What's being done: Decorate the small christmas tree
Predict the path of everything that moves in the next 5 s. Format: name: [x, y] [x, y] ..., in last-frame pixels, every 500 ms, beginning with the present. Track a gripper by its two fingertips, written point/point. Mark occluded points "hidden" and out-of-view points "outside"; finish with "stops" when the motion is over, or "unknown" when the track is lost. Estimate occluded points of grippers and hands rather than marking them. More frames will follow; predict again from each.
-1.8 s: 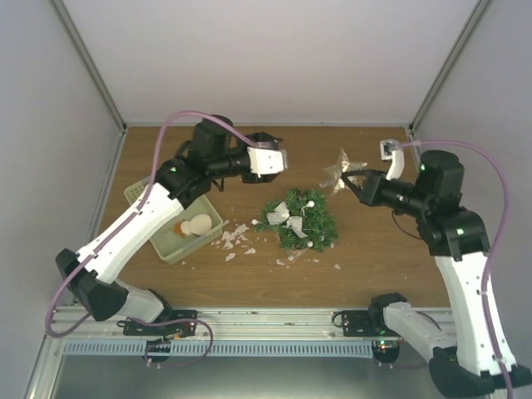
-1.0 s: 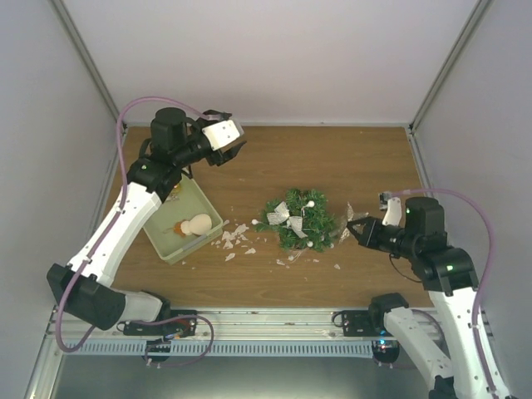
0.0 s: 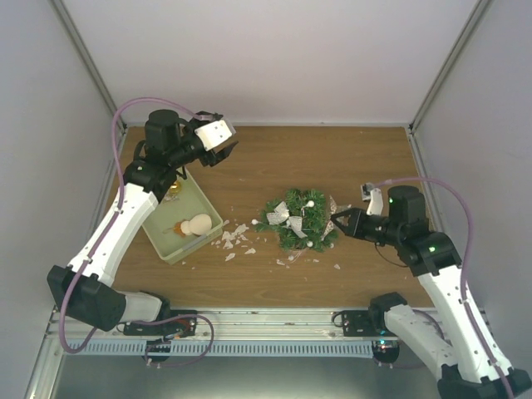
robot's left gripper: [221, 117]/[236, 142] [221, 117]/[236, 142] [221, 117]/[236, 142] [222, 117]/[237, 142] [222, 117]/[237, 142] [220, 116]/[236, 142] [182, 141]/[202, 165] [154, 174]/[176, 193] [152, 198]/[169, 212] [157, 199]/[171, 211] [162, 198]/[168, 203]
robot's right gripper: [332, 217]/[333, 218] [334, 216]/[335, 216] [326, 217]/[327, 217] [326, 215]/[330, 217] [327, 216]/[336, 220] [343, 210]/[358, 218] [361, 178]/[397, 191] [365, 143]/[404, 150] [363, 135]/[400, 139] stops

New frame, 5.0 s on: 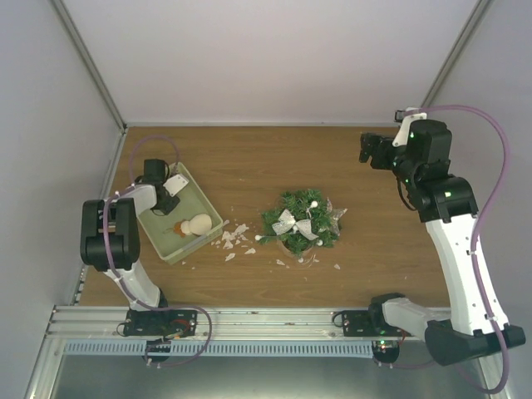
white reindeer ornament: hidden hidden hidden [192, 161] hidden hidden [177, 208] [173, 212] stops
gold bauble: hidden [179, 186] [168, 203] [191, 174] [175, 199] [161, 227] [181, 191] stops
robot's left gripper: [165, 200]/[166, 200] [164, 190]/[164, 190] [163, 168]/[163, 168] [180, 161]/[180, 161] [171, 168]/[171, 168] [165, 196]/[166, 196] [164, 190]/[168, 193] [160, 183]/[170, 192] [161, 190]/[172, 198] [163, 195]/[174, 203] [171, 199]/[171, 200]
robot's right gripper: [363, 136]/[400, 140] [362, 138]/[399, 142] [362, 138]/[398, 140] [359, 142]/[396, 140] [355, 144]/[390, 140] [350, 150]/[384, 146] [347, 153]/[381, 149] [346, 153]/[380, 149] [345, 156]/[378, 153] stops

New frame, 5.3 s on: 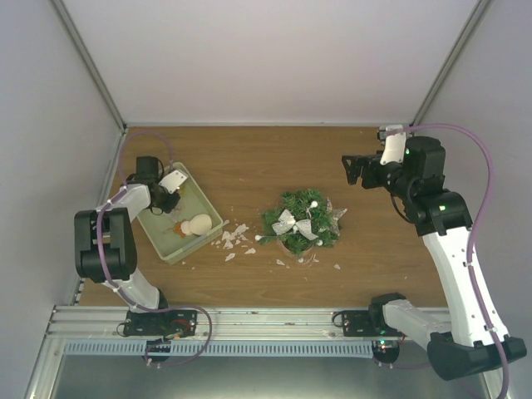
white reindeer ornament: [173, 212] [173, 212] [173, 212] [184, 176] [217, 164] [272, 178] [281, 182] [279, 181] [287, 181] [290, 184] [294, 195]
gold bauble: [178, 189] [178, 189] hidden [178, 189] [177, 188] [171, 189] [166, 195] [164, 199] [165, 198] hidden hidden
robot's left gripper: [169, 196]/[174, 200] [168, 195]/[178, 203] [177, 198]/[177, 198] [176, 153]/[176, 153] [220, 142]/[220, 142] [273, 155]/[273, 155] [284, 159]/[284, 159] [290, 163]/[290, 163] [295, 164]/[295, 164] [297, 163]/[297, 163] [299, 169]/[299, 169]
robot's right gripper: [344, 158]/[377, 154] [343, 159]/[376, 155] [342, 161]/[375, 157] [343, 157]/[376, 151] [333, 174]/[356, 159] [314, 189]/[328, 168] [303, 189]/[316, 168] [290, 194]/[300, 173] [289, 191]/[296, 177] [290, 190]/[293, 182] [294, 193]/[296, 189]

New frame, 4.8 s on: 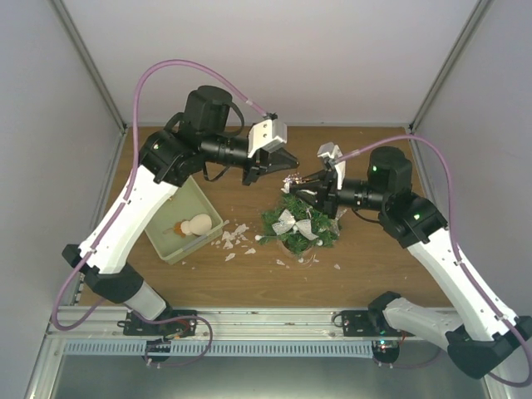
white reindeer ornament: [291, 184] [297, 208] [294, 201] [292, 199] [299, 199] [302, 201] [294, 223] [291, 217] [271, 204] [263, 192] [269, 183]
robot's left gripper: [298, 165]/[298, 165] [295, 190]/[295, 190] [298, 182]/[298, 182] [301, 181]/[301, 181] [306, 183]/[306, 183] [308, 185]/[308, 185] [294, 211]/[294, 211] [295, 202]/[295, 202] [277, 185]/[277, 185] [254, 173]/[254, 173] [267, 163]/[267, 163]
robot's right gripper: [291, 189]/[293, 185] [304, 209]/[306, 206] [308, 218]/[314, 209] [306, 215]/[314, 202] [302, 212]/[311, 199] [303, 205]/[306, 202] [312, 231]/[313, 228] [313, 235]/[319, 223] [315, 231]/[323, 217] [317, 231]/[326, 216] [320, 231]/[330, 216]

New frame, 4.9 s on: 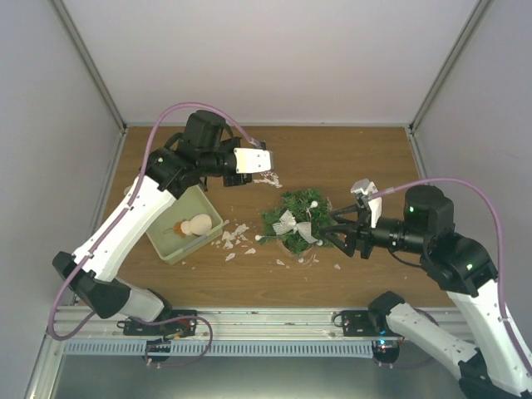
white reindeer ornament: [268, 180] [279, 202] [281, 204] hidden hidden hidden hidden hidden [283, 200] stops
robot's left gripper: [264, 163]/[264, 163] [280, 183]/[280, 183] [288, 190]/[288, 190] [299, 202]/[299, 202] [300, 203]/[300, 203] [301, 207]/[300, 211] [298, 196]/[295, 211] [294, 193]/[292, 209] [250, 119]/[263, 158] [172, 114]/[201, 134] [160, 132]/[191, 143]
robot's right gripper: [320, 231]/[330, 216] [323, 232]/[334, 216] [324, 234]/[335, 218] [324, 235]/[335, 219] [323, 236]/[335, 219] [323, 236]/[335, 219] [323, 236]/[335, 218] [322, 235]/[335, 218] [330, 215]/[357, 194] [364, 161]/[408, 156] [401, 154]/[437, 160]

